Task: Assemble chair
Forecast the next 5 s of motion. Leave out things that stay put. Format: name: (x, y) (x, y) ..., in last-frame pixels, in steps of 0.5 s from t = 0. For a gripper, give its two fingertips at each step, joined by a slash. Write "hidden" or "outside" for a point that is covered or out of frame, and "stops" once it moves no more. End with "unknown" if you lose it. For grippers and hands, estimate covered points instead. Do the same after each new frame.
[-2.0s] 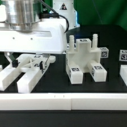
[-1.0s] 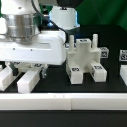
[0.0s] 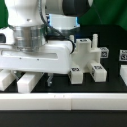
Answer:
white chair backrest: (26, 69) (27, 69) (25, 67) (22, 58) (21, 54) (31, 43) (42, 36) (56, 30) (67, 26) (74, 27) (80, 27)
gripper: (23, 83)/(46, 85) (27, 83)/(38, 84) (27, 82)/(38, 83) (25, 67)/(36, 67) (24, 66)/(35, 66) (42, 50)/(53, 49) (50, 46)/(62, 45) (57, 36)/(69, 34) (88, 36)/(99, 35) (86, 36)/(98, 35) (89, 35)/(100, 33)

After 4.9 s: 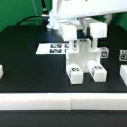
white chair backrest: (80, 27) (81, 28) (84, 28) (85, 28) (84, 30) (83, 30) (83, 30) (84, 30) (83, 31) (83, 31) (86, 30)
gripper: (90, 34)/(101, 33) (90, 34)/(101, 33) (96, 35)/(106, 34) (94, 37)/(105, 35) (94, 37)/(104, 36) (92, 38)/(103, 37) (93, 38)/(103, 37) (94, 38)/(105, 37) (93, 39)/(104, 37) (94, 39)/(104, 37) (98, 37)/(107, 36)

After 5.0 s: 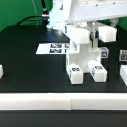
white chair backrest: (86, 30) (86, 30) (85, 29) (85, 29) (85, 29) (85, 30) (84, 34) (82, 39) (81, 42) stops
white chair seat with legs: (85, 61) (85, 61) (85, 61) (84, 61) (84, 61) (84, 60) (84, 60) (82, 60) (81, 59) stops
gripper: (98, 37)/(107, 36) (97, 37)/(107, 36) (97, 37)/(107, 36) (96, 37)/(107, 36) (94, 37)/(104, 36) (94, 37)/(104, 37) (92, 41)/(103, 41) (90, 48)/(100, 48) (88, 52)/(98, 51) (87, 52)/(100, 51) (82, 52)/(105, 51)

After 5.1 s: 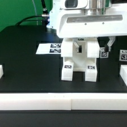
gripper: (82, 52)/(105, 51) (82, 48)/(105, 47) (89, 33)/(114, 31) (95, 25)/(119, 23) (106, 28)/outside (114, 32)/outside (119, 37)/outside (119, 43)/outside (118, 47)/outside (117, 52)/outside (116, 53)/outside

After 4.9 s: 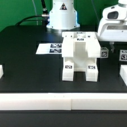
white tagged cube nut: (124, 55) (124, 55) (124, 55) (126, 39) (118, 26) (109, 19) (101, 19) (96, 22) (93, 25) (93, 28) (93, 30)
gripper: (116, 53)/outside (115, 54)/outside (120, 54)/outside (121, 36)/outside (110, 20)/(119, 19) (102, 20)/(112, 19) (99, 18)/(108, 17) (87, 23)/(97, 22) (88, 26)/(97, 25) (88, 28)/(97, 26) (87, 30)/(97, 29)

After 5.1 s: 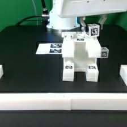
white tagged cube nut: (93, 30) (92, 32) (92, 32) (92, 32) (92, 32) (92, 32) stops
gripper: (87, 31)/(96, 30) (87, 32)/(96, 31) (87, 32)/(96, 31) (87, 32)/(96, 31) (86, 32)/(96, 31) (87, 32)/(97, 31) (87, 31)/(97, 32) (88, 31)/(97, 32) (84, 31)/(105, 32) (83, 32)/(105, 31) (83, 33)/(101, 30)

